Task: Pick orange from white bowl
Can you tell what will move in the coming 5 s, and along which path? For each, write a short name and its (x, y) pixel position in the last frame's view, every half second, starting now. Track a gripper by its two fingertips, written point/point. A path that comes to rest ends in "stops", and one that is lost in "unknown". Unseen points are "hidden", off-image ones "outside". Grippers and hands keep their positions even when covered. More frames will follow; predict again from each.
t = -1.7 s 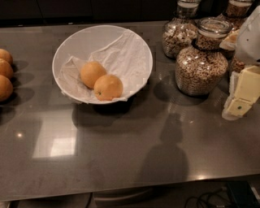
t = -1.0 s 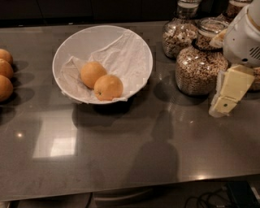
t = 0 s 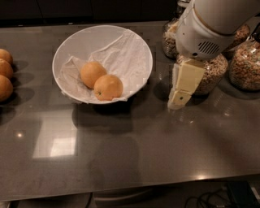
robot gripper: (174, 107)/(167, 35) (166, 105)/(162, 35) (148, 100)/(148, 34) (131, 95)/(134, 34) (127, 93)/(131, 35) (111, 89)/(119, 34) (95, 85)/(108, 34) (83, 81)/(99, 33) (80, 78)/(97, 33) (79, 77)/(95, 37) (79, 82)/(95, 43)

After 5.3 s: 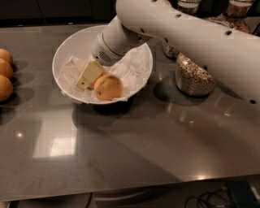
orange: (93, 75) (93, 75) (93, 75) (93, 75) (93, 75) (94, 75) (94, 74) (94, 74) (96, 70) (98, 63) (102, 57)
robot gripper: (79, 88)/(94, 50) (80, 87)/(94, 53) (81, 87)/(94, 57) (81, 87)/(94, 59) (81, 87)/(93, 60) (81, 87)/(93, 61) (84, 85)/(95, 63) (84, 85)/(95, 63) (86, 81)/(96, 58) (88, 74)/(98, 51) (92, 69)/(102, 44)

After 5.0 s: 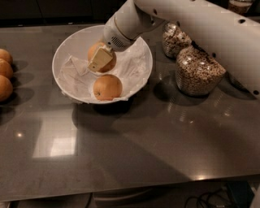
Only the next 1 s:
orange: (102, 57) (115, 48) (130, 36)
robot gripper: (92, 69)/(102, 44) (106, 60)/(112, 34) (122, 48)/(123, 22)

